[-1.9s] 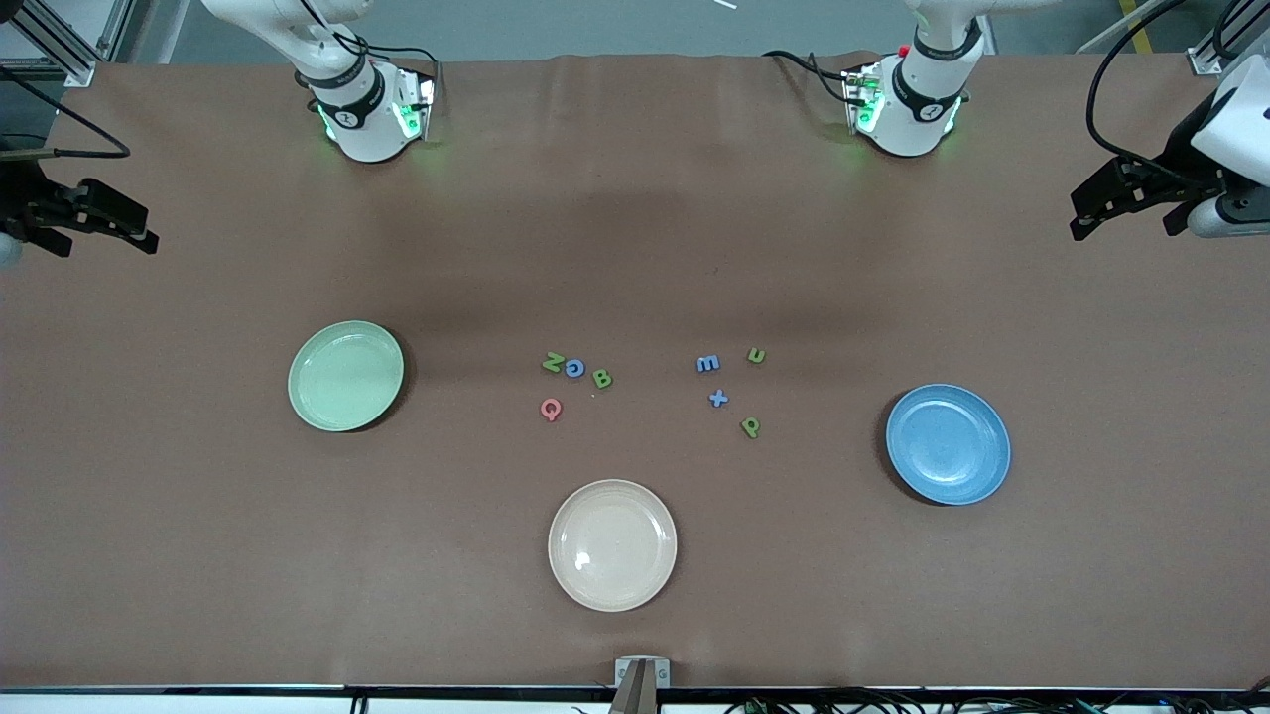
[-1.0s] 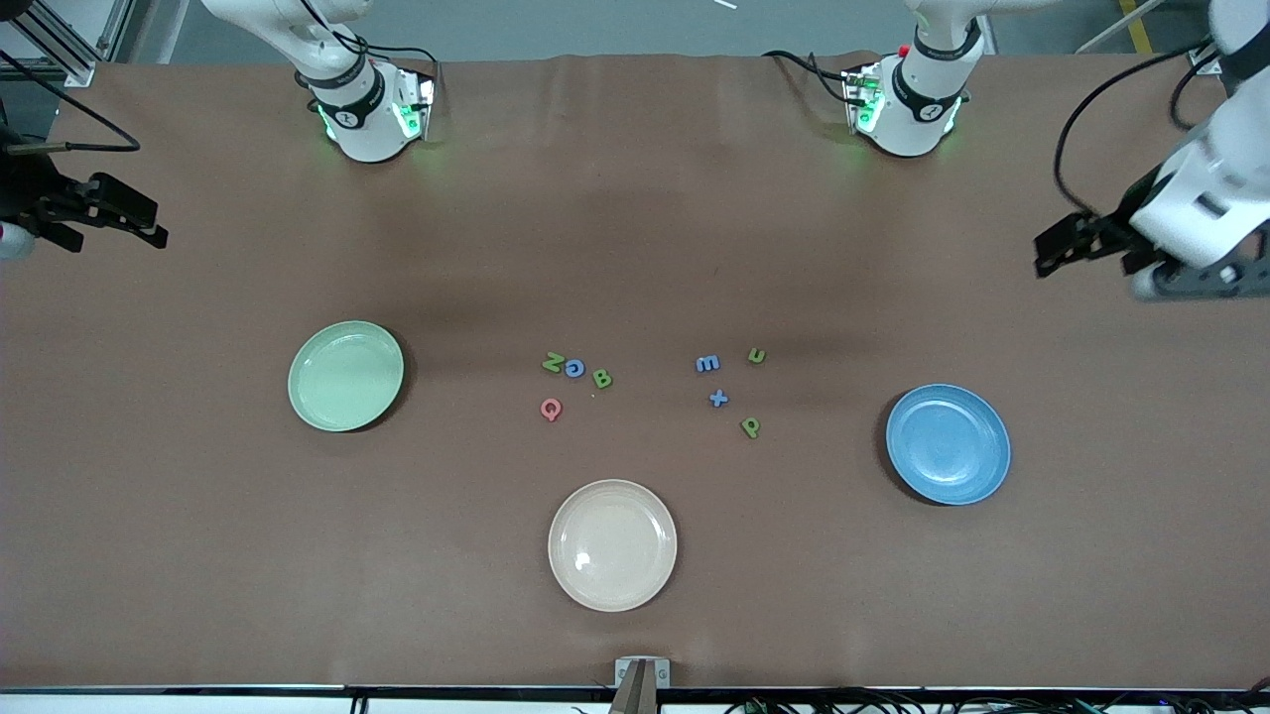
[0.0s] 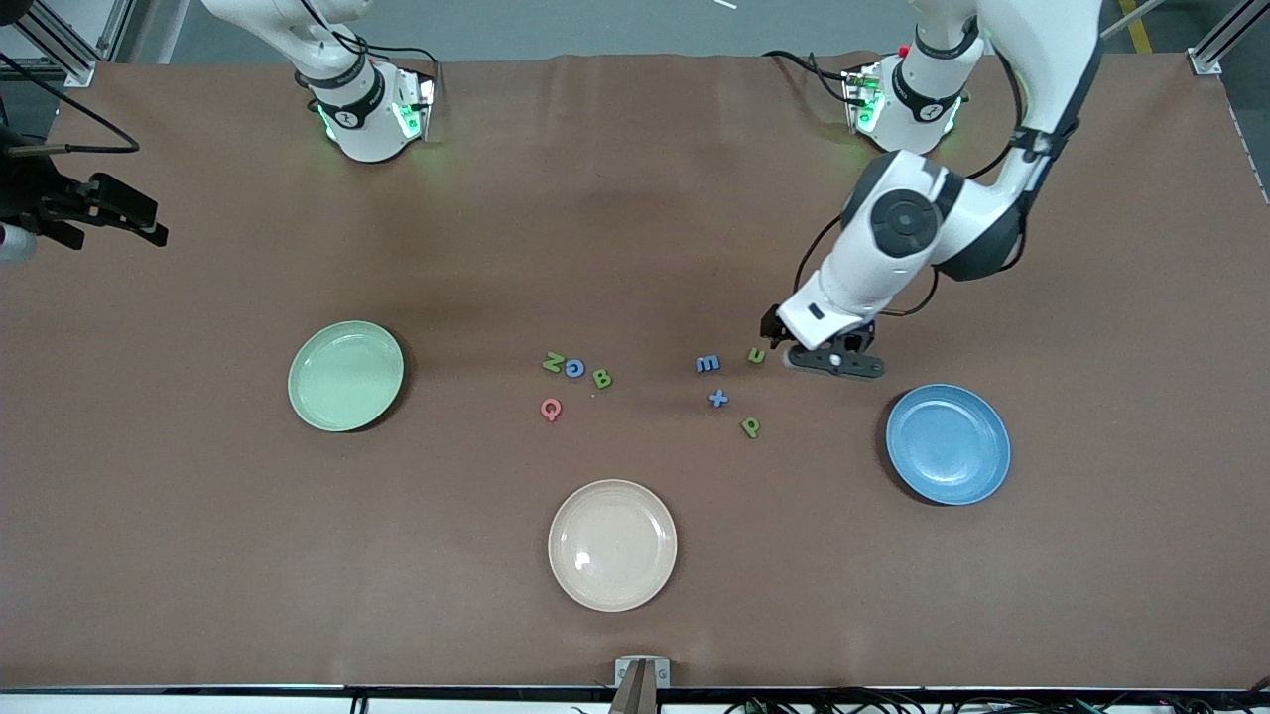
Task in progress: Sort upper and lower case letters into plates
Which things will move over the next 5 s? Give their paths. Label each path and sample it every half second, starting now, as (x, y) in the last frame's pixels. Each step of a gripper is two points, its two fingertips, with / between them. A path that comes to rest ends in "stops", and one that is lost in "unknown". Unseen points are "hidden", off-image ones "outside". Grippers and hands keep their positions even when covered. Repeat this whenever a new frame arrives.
green letter u: (756, 355) hidden hidden hidden hidden hidden (941, 434) stops
robot's left gripper: (775, 346)/(830, 354) (746, 341)/(786, 352) (741, 347)/(775, 357) (743, 348)/(770, 356) (749, 352)/(764, 356) (767, 371)/(781, 375) (888, 422)/(904, 422) (941, 435)/(973, 432) (892, 436)/(946, 426) (801, 450)/(850, 427) (742, 439)/(777, 412)
robot's right gripper: (88, 244)/(165, 240) (76, 243)/(154, 240) (88, 288)/(163, 287) (211, 330)/(276, 336) (360, 370)/(418, 380) (461, 389)/(512, 401) (501, 392)/(550, 405) (520, 396)/(566, 408) (533, 399)/(573, 409) (541, 405)/(566, 411) (503, 417)/(522, 422)

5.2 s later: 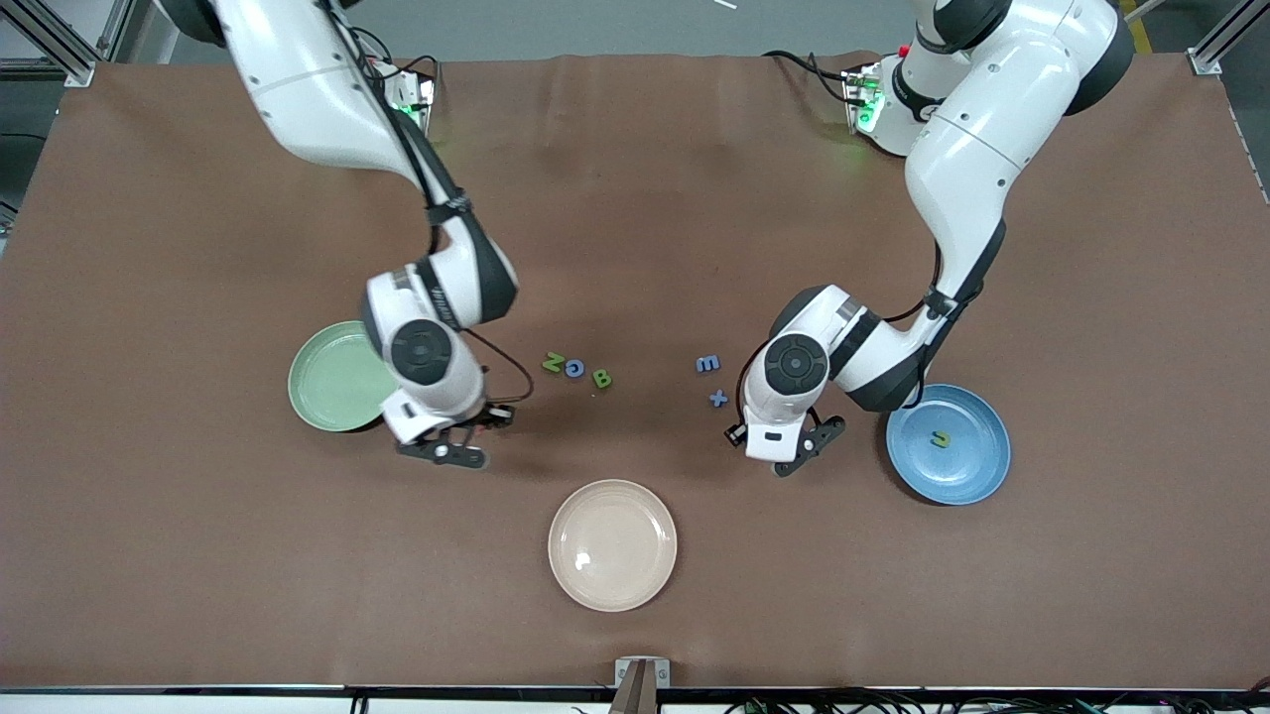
robot's left gripper: (742, 435)/(772, 412) (750, 429)/(762, 418) (761, 441)/(772, 431) (846, 479)/(858, 469) (923, 480)/(936, 470) (951, 459)/(963, 450) (941, 460)/(957, 449) (877, 468)/(921, 438) (766, 451)/(813, 425) (693, 426)/(735, 403) (703, 410)/(736, 392)
robot's right gripper: (467, 420)/(487, 423) (364, 382)/(385, 384) (345, 359)/(364, 360) (336, 351)/(355, 352) (343, 348)/(363, 349) (333, 355)/(380, 358) (409, 355)/(458, 365) (489, 366)/(534, 380) (511, 371)/(555, 386) (525, 362)/(570, 377) (502, 379)/(547, 396)

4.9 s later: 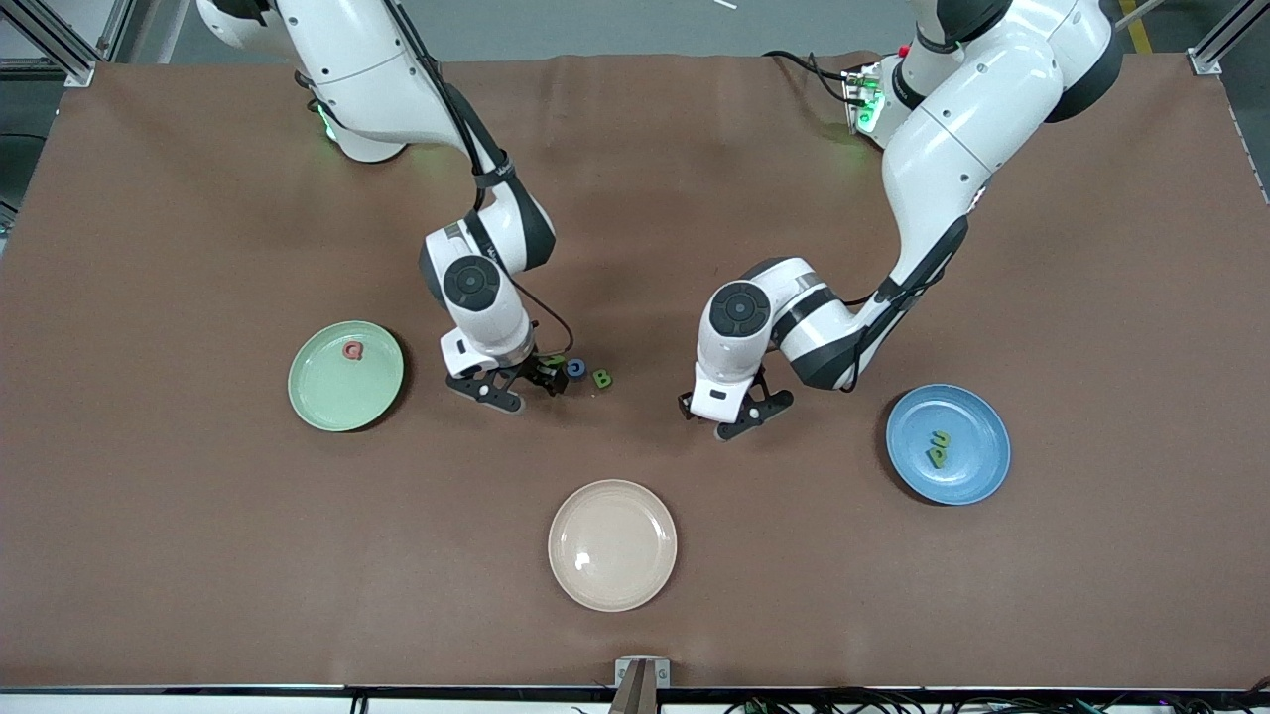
green letter N: (554, 361) (554, 361) hidden (552, 365) (547, 367) (529, 375) (451, 379) (360, 374) (369, 369) stops
robot's left gripper: (698, 413)/(734, 394) (712, 405)/(725, 397) (774, 446)/(786, 437) (898, 451)/(911, 441) (933, 444)/(951, 431) (883, 447)/(927, 414) (775, 401)/(820, 373) (709, 372)/(750, 357) (697, 369)/(732, 358) (692, 370)/(725, 361) (696, 369)/(721, 362)
robot's right gripper: (510, 373)/(555, 389) (512, 373)/(557, 388) (526, 358)/(569, 372) (532, 354)/(572, 367) (543, 358)/(563, 365) (525, 370)/(545, 377) (440, 375)/(464, 380) (348, 370)/(371, 373) (358, 363)/(380, 365) (366, 360)/(388, 362) (353, 359)/(398, 363)

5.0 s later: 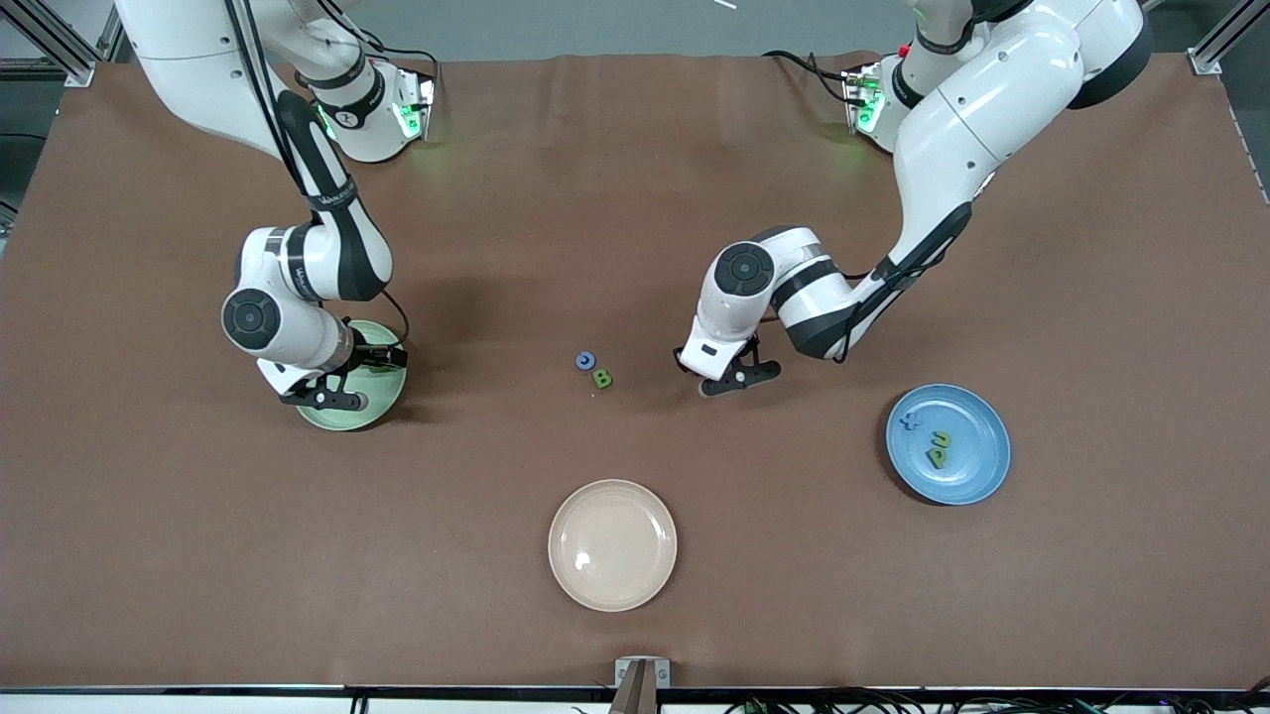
robot's left gripper: (696, 369)/(721, 362) (701, 376)/(721, 369) (745, 419)/(765, 409) (835, 458)/(857, 448) (925, 475)/(947, 465) (969, 459)/(990, 449) (963, 458)/(1003, 438) (1003, 468)/(1063, 449) (1059, 442)/(1130, 421) (1075, 376)/(1155, 358) (1082, 289)/(1165, 274)
robot's right gripper: (352, 358)/(398, 362) (338, 357)/(392, 361) (402, 358)/(456, 370) (486, 352)/(533, 371) (521, 349)/(566, 370) (538, 350)/(579, 372) (548, 350)/(589, 372) (555, 348)/(593, 370) (566, 350)/(596, 367) (576, 356)/(591, 364) (543, 362)/(559, 370)

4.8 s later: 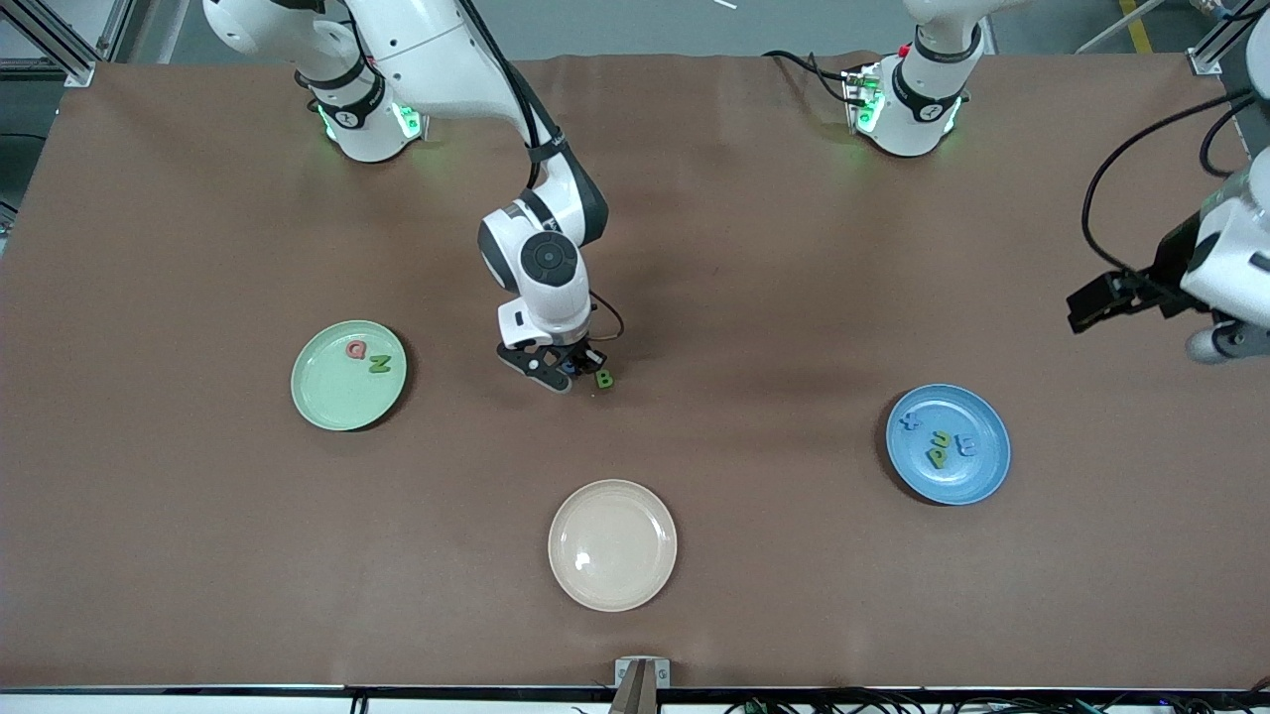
robot's left gripper: (1076, 325)/(1159, 310) (1084, 253)/(1168, 243) (1084, 246)/(1169, 240) (1071, 252)/(1157, 249) (1074, 242)/(1162, 238) (1089, 240)/(1176, 234) stops
robot's right gripper: (564, 360)/(579, 368) (490, 368)/(508, 375) (386, 372)/(405, 375) (320, 374)/(338, 375) (311, 370)/(328, 371) (304, 370)/(338, 371) (305, 368)/(356, 374) (436, 348)/(486, 363) (537, 374)/(588, 382) (564, 379)/(614, 383) (583, 374)/(628, 376)

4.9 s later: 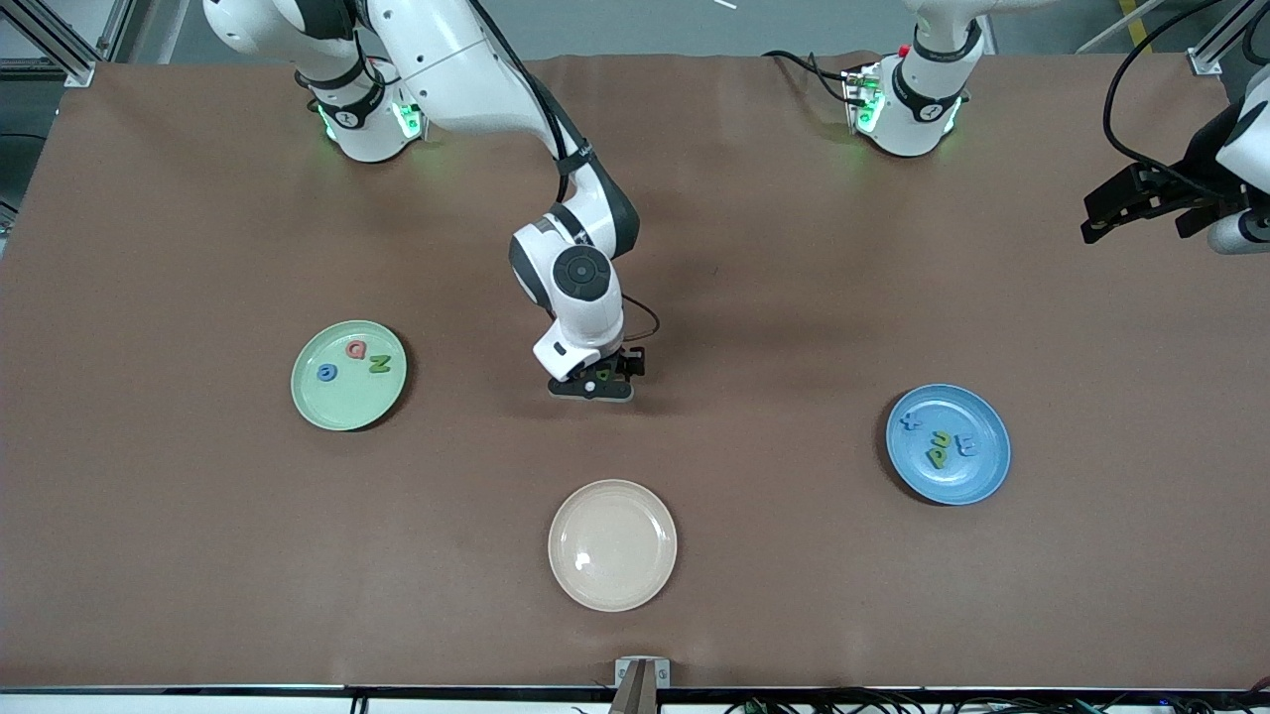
green letter B: (603, 379) hidden hidden hidden hidden (347, 394) stops
robot's left gripper: (1086, 238)/(1173, 232) (1087, 237)/(1174, 231) (1097, 225)/(1186, 218) (1092, 227)/(1181, 221) (1094, 230)/(1183, 224) (1099, 238)/(1187, 231) (1138, 251)/(1225, 240) (1134, 258)/(1220, 247) (1125, 264)/(1210, 253) (1109, 267)/(1193, 255) (1109, 267)/(1193, 256)
robot's right gripper: (582, 374)/(628, 376) (590, 375)/(623, 376) (601, 378)/(615, 378) (554, 394)/(569, 394) (415, 398)/(430, 395) (334, 395)/(348, 392) (341, 386)/(356, 384) (334, 386)/(364, 381) (297, 383)/(349, 378) (184, 356)/(247, 354) (118, 353)/(189, 352)

